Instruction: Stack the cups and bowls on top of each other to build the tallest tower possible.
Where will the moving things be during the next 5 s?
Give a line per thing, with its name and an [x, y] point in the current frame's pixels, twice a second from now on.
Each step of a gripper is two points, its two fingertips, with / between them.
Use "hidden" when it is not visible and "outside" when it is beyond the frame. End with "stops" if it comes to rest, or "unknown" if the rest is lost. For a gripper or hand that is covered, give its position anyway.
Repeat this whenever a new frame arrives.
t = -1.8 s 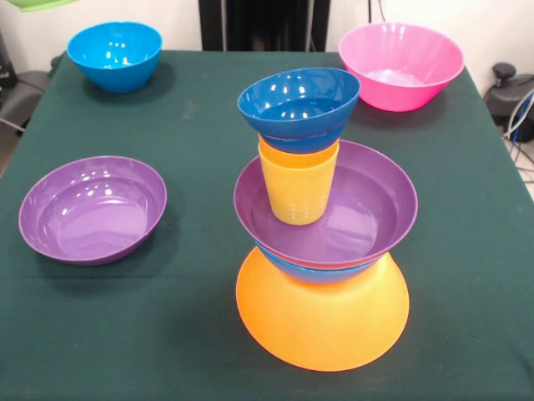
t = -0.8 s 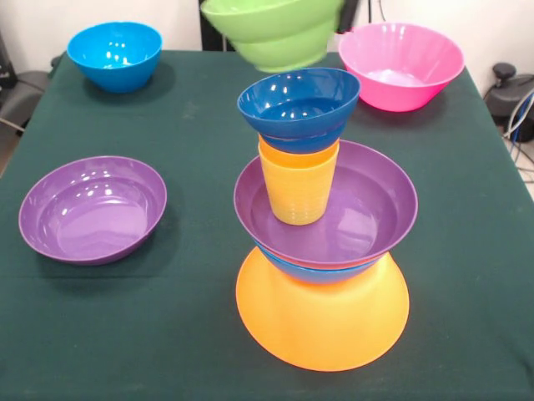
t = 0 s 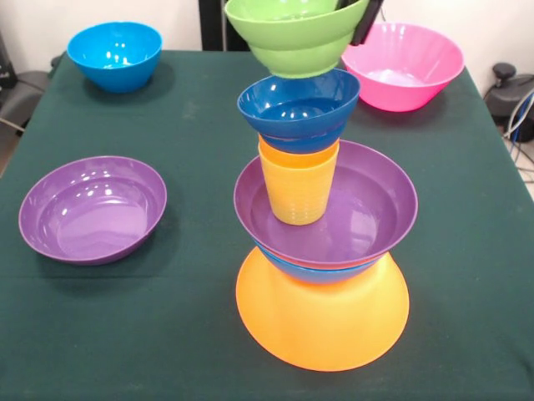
green bowl: [297, 28] [272, 32] [276, 47] [286, 55] [289, 63] [289, 74] [289, 77] [288, 76] [277, 84] [282, 87] [290, 84]
robot gripper: [335, 15]/[355, 43] [307, 27]/[326, 53] [313, 42]/[330, 67] [323, 48]/[341, 74] [328, 56]/[346, 81] [325, 69]/[342, 93] [323, 76]/[339, 99] [322, 74]/[338, 98] [314, 82]/[330, 105] [317, 87]/[333, 112] [325, 82]/[341, 107]

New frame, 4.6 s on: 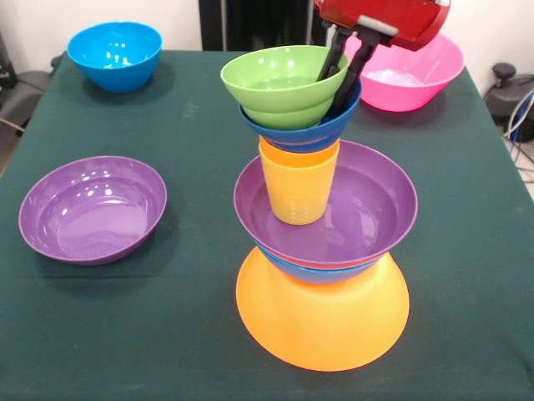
green bowl: [285, 86] [292, 83] [293, 82] [290, 81] [290, 81] [290, 81] [290, 81] [291, 74] [285, 87] [286, 95] [292, 97]
robot gripper: [320, 85]/[335, 110] [327, 81]/[342, 106] [329, 78]/[344, 102] [326, 77]/[343, 100] [325, 76]/[342, 101] [326, 76]/[342, 101] [326, 76]/[343, 101] [329, 68]/[345, 94] [310, 62]/[349, 82] [301, 58]/[357, 76] [301, 58]/[363, 78]

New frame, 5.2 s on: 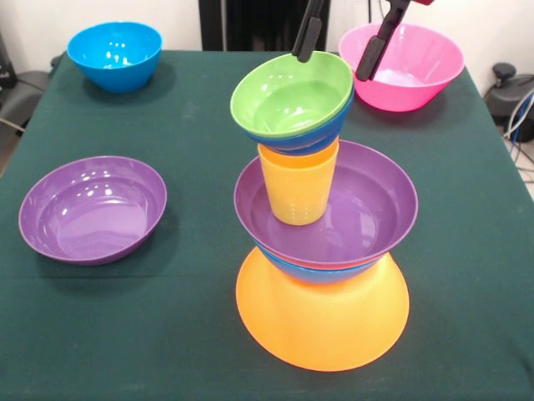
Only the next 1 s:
robot gripper: [301, 60]/[363, 79] [309, 58]/[372, 76] [284, 51]/[350, 67]

